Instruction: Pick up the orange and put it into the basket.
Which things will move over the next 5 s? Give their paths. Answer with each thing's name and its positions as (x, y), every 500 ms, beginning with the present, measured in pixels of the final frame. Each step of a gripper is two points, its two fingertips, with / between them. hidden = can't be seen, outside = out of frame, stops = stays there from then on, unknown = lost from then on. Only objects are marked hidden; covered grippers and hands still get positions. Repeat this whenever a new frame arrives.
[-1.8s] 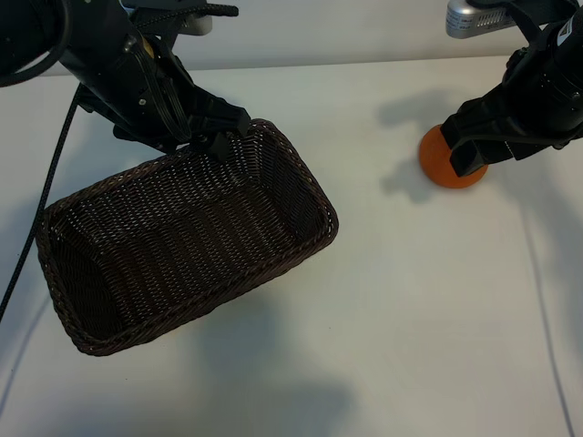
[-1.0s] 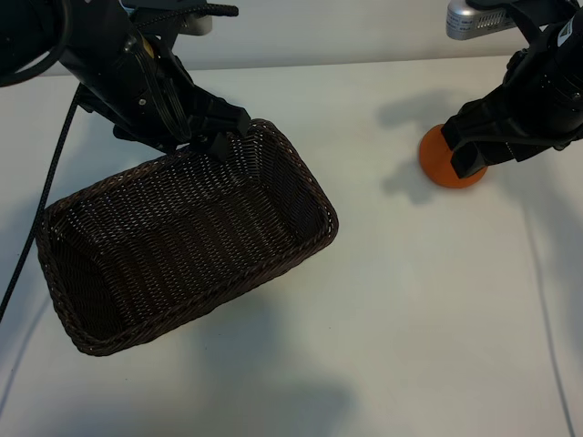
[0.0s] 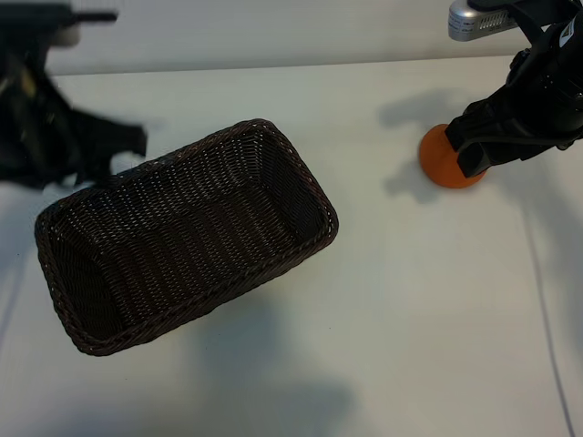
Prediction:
dark brown wicker basket: (187, 237) (187, 237) (187, 237) (187, 237) (188, 237) (206, 241) (224, 246) (231, 247) (236, 235) (250, 213) (265, 191)
robot's left gripper: (48, 173)/(107, 174) outside/(49, 261) outside/(47, 249) (48, 288)/(94, 266) (74, 300)/(117, 281) (94, 293)/(124, 279) (103, 292)/(126, 282) (122, 270)/(143, 259) (120, 244)/(139, 232) (133, 193)/(151, 182) (171, 172)/(188, 162)

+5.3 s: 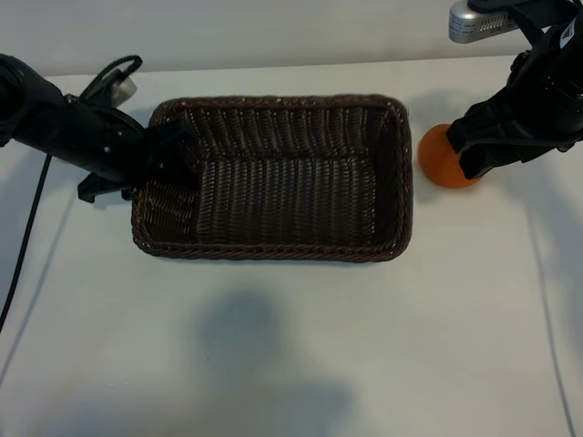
dark brown wicker basket: (273, 178) (266, 191) stops
robot's left gripper: (180, 191)/(197, 181) (172, 203)/(190, 193) (165, 213)/(202, 192) (148, 197)/(188, 178) (104, 141)/(149, 126) (8, 118)/(62, 118) outside outside outside outside outside

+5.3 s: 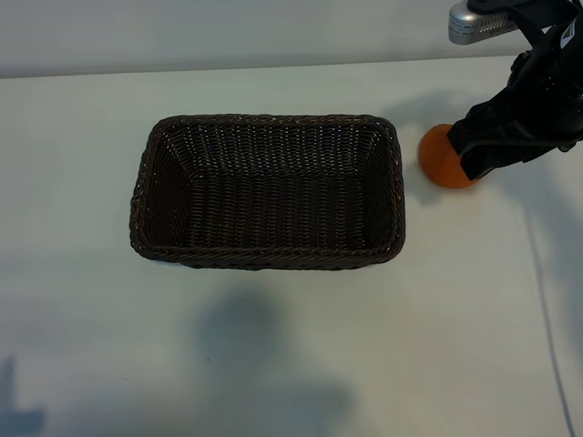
orange: (453, 156) (453, 156) (453, 156) (453, 156) (453, 156) (453, 156) (454, 153) (473, 122) (479, 82) (432, 107) (361, 162)
robot's right gripper: (472, 169)/(517, 154) (460, 122)/(507, 114) (438, 122)/(484, 116) (439, 115)/(483, 114) (439, 132)/(481, 130) (445, 140)/(485, 139) (461, 138)/(467, 138) (491, 81)/(498, 81) (517, 36)/(524, 35) (367, 86)/(373, 84) (306, 130)/(311, 127)

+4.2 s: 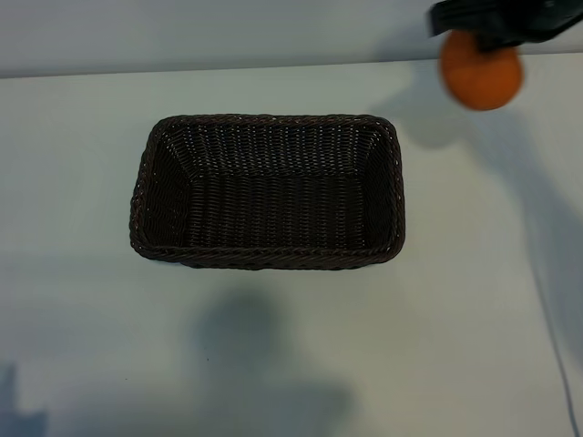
orange: (481, 69) (409, 124) (338, 180) (323, 204) (324, 208) (324, 210) stops
robot's right gripper: (481, 39)/(488, 38) (329, 105)/(335, 102) (305, 152)/(310, 150) (312, 190)/(316, 186) (288, 198)/(332, 171) (321, 121)/(366, 99) (485, 45)/(534, 35) (560, 33)/outside outside outside outside

